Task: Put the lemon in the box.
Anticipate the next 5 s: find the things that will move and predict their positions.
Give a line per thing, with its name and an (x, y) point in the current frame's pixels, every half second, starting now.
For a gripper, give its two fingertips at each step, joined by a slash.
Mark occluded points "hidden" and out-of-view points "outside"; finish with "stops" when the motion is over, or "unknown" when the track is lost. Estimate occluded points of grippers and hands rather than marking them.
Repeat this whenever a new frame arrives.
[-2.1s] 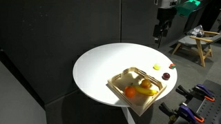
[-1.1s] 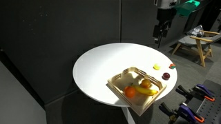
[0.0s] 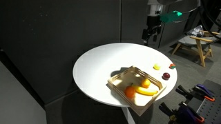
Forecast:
gripper: (155, 42)/(147, 46) (156, 42)/(147, 46) (160, 42)/(151, 45) (159, 46)/(150, 49) (157, 51)/(148, 54) (157, 54)/(148, 57) (157, 54)/(148, 56) (157, 54)/(148, 57) (158, 54)/(149, 56) (161, 57)/(151, 58) (160, 60)/(150, 60)

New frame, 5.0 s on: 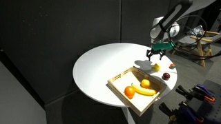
gripper: (160, 60)/(150, 60) (160, 60)/(150, 61) (162, 62)/(152, 62) (163, 62)/(153, 63) (163, 62)/(153, 63) (163, 63)/(153, 63) (162, 62)/(152, 63) (162, 64)/(152, 64) (161, 66)/(154, 66) (162, 67)/(155, 67) (164, 65)/(158, 66)

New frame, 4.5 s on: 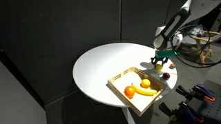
yellow lemon: (159, 67) (159, 66) (159, 64) (156, 66) (152, 70) (150, 72) (150, 72) (150, 72) (150, 72) (148, 72) (145, 71)
gripper: (162, 67)/(155, 67) (164, 64)/(158, 65) (162, 63)/(156, 64) (158, 66)/(153, 68) (152, 69)/(148, 72) (150, 71)/(146, 74) (150, 71)/(146, 74) (150, 71)/(146, 74) (150, 71)/(146, 74) (149, 70)/(145, 74) (145, 68)/(141, 72)

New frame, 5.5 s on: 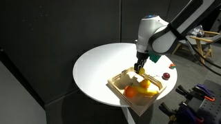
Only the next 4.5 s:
yellow lemon: (141, 71) (141, 74) (137, 77) (135, 77) (136, 76) (137, 75) (137, 75) (137, 76) (136, 76) (135, 77)
gripper: (142, 69)/(138, 73) (141, 71)/(137, 75) (141, 71)/(136, 76) (142, 69)/(136, 75) (145, 67)/(136, 72) (151, 65)/(142, 69) (159, 62)/(149, 66) (164, 58)/(155, 63) (166, 55)/(157, 60) (166, 54)/(157, 58)

